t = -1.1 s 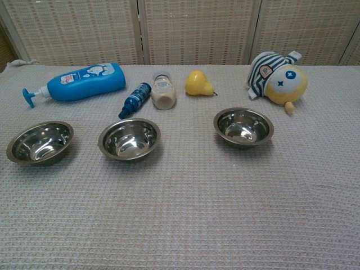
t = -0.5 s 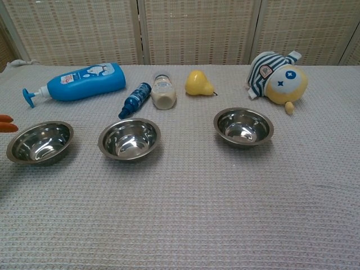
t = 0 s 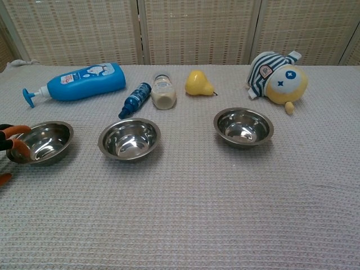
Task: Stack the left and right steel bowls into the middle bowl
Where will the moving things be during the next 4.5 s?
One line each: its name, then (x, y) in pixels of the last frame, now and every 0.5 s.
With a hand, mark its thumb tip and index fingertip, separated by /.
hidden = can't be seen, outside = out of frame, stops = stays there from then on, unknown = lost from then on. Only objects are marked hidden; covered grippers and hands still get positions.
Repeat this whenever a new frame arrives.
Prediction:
steel bowl: (40, 143) (60, 133) (109, 125) (131, 139) stops
steel bowl: (244, 128) (244, 128) (244, 128) (244, 128) (244, 128) (242, 126) (232, 118) (170, 113) (134, 127) (129, 137)
left robot hand: (11, 175)/(29, 156) (45, 148)/(48, 138) (88, 137)/(94, 122) (93, 155)/(116, 110) (49, 154)/(72, 108) (0, 137)/(16, 91) outside outside outside outside
right robot hand: outside outside outside outside (341, 140)/(313, 91) (262, 156)/(240, 126) (237, 143)/(237, 137) (178, 141)/(178, 134) (161, 143)/(140, 104) outside

